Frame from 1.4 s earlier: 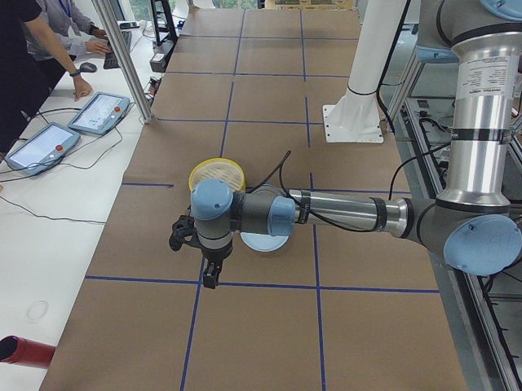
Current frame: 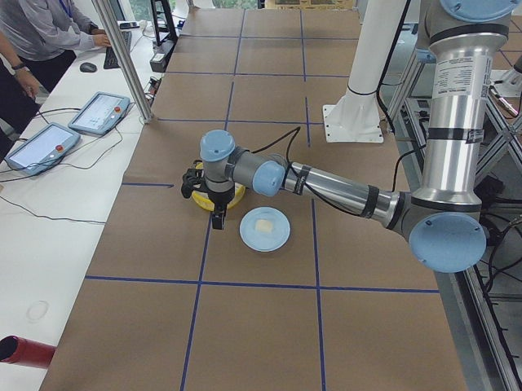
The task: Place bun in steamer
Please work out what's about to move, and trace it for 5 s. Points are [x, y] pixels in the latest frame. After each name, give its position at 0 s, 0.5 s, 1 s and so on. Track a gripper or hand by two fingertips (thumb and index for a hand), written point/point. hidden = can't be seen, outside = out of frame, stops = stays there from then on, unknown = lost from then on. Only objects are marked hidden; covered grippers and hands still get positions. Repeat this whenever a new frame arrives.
white bun: [263, 226] [263, 226] [263, 226] [263, 226] [263, 226] [263, 226] [263, 226] [263, 226] [263, 223] [261, 216] [257, 207]
standing person's hand: [33, 98]/[38, 95] [29, 91]/[35, 89] [26, 85]/[32, 83] [24, 81]/[29, 79] outside outside outside outside outside outside [47, 75]/[53, 77]
robot's left gripper: [220, 230]/[226, 206] [233, 213]/[238, 191] [252, 225]/[255, 204] [261, 234]/[264, 213] [262, 236]/[265, 215] [264, 238]/[267, 219] [265, 237]/[267, 220] [265, 233]/[267, 224] [265, 231]/[266, 226] [265, 226]/[266, 220] [258, 214]/[259, 209]

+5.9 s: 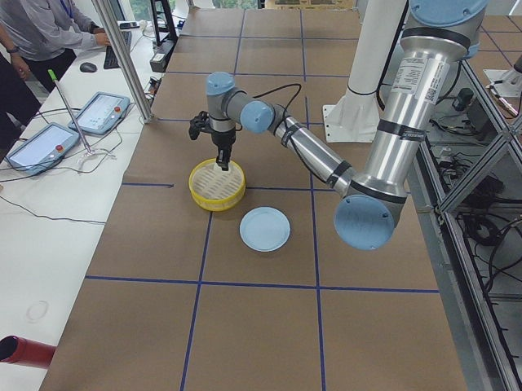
white bun: [223, 165] [220, 167] [220, 172] [221, 175] [223, 176] stops
seated person's near hand: [107, 37]/[112, 42] [107, 39]/[112, 43] [107, 39]/[112, 43] [107, 40]/[112, 44] [107, 41]/[112, 45] [107, 42]/[112, 46] [107, 43]/[113, 47] [106, 46]/[111, 50] stops
robot's left gripper: [225, 171]/[227, 167] [225, 169]/[227, 165] [223, 178]/[225, 174] [226, 182]/[227, 178] [225, 185]/[229, 174] [213, 173]/[221, 157] [194, 176]/[205, 158] [192, 230]/[207, 209] [214, 276]/[225, 250] [222, 290]/[230, 261] [230, 294]/[236, 265]

